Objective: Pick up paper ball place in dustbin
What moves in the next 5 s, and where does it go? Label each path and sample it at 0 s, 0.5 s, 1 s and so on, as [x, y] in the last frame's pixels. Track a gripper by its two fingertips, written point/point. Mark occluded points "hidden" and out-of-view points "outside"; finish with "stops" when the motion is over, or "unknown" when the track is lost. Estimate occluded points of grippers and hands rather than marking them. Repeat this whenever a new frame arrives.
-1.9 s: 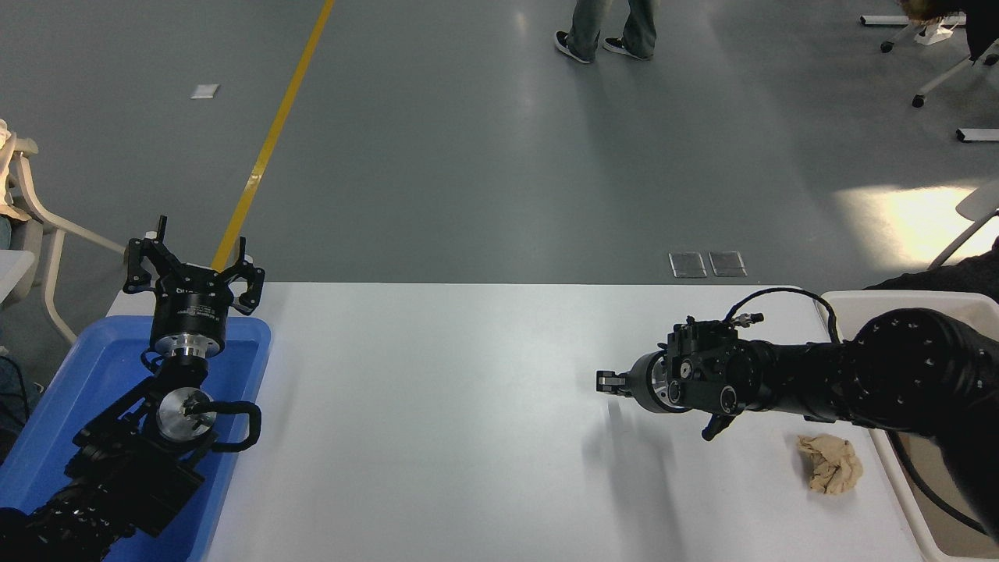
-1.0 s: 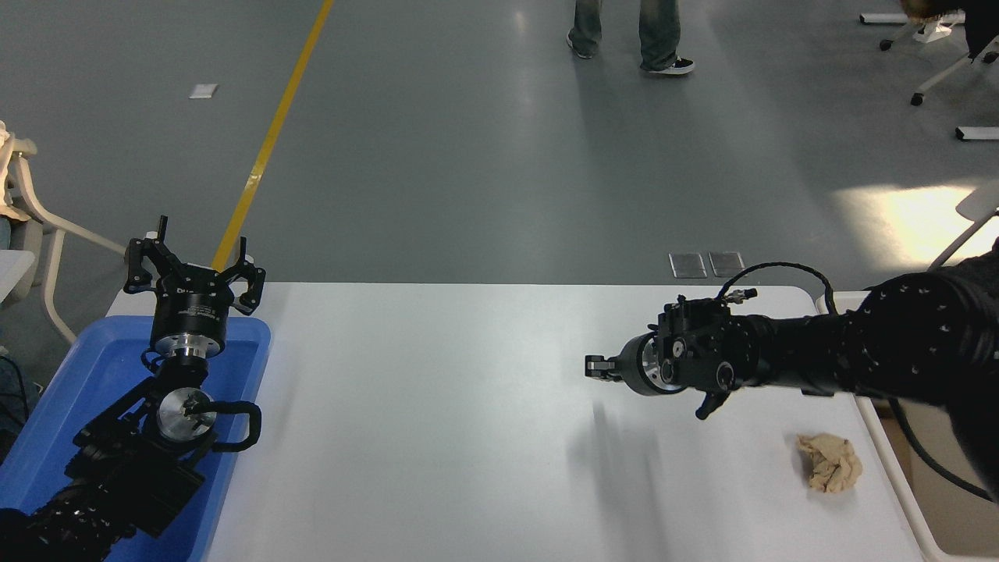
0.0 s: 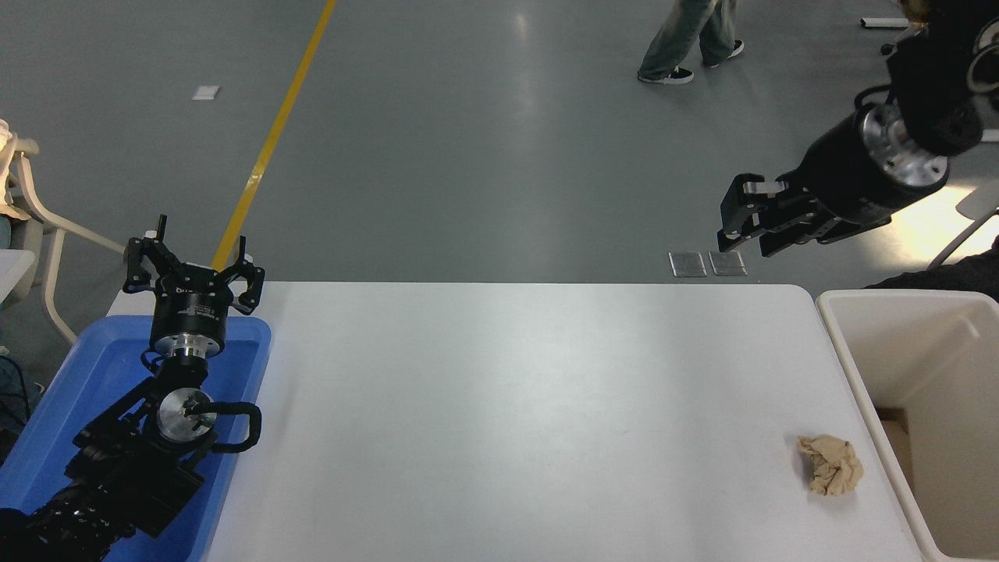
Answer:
crumpled brown paper ball: [830, 464] [830, 464] [830, 464] [830, 464] [830, 464] [825, 462] [842, 425] [899, 412] [955, 369] [956, 253] [942, 256]
robot's right gripper: [719, 238]/[800, 248] [827, 245]/[918, 246] [891, 338]/[981, 337] [869, 399]/[946, 398] [827, 440]/[896, 445] [810, 456]/[849, 462] [828, 445]/[828, 445] [911, 432]/[911, 432] [954, 304]/[954, 304] [959, 247]/[959, 247] [940, 252]/[940, 252]

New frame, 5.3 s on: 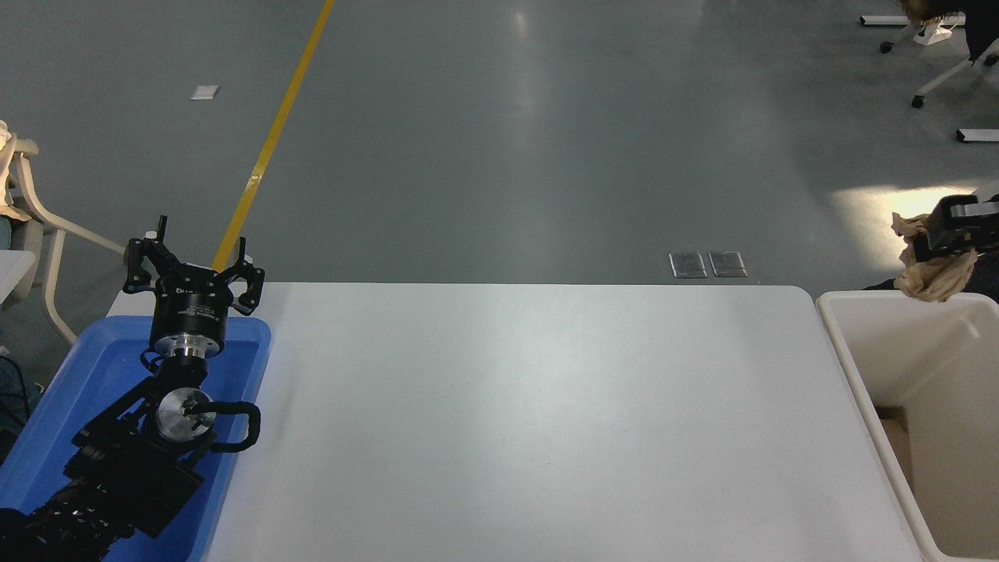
crumpled brown paper ball: [933, 258] [978, 259] hidden hidden [936, 439] [915, 446] hidden hidden hidden hidden hidden
robot's right gripper: [935, 254]/[935, 254] [972, 258]/[972, 258] outside outside [926, 416]/[984, 461] [901, 432]/[956, 478] [894, 391]/[956, 426] [805, 352]/[867, 377] [674, 303]/[741, 316] [613, 313]/[687, 317] [648, 301]/[729, 308]

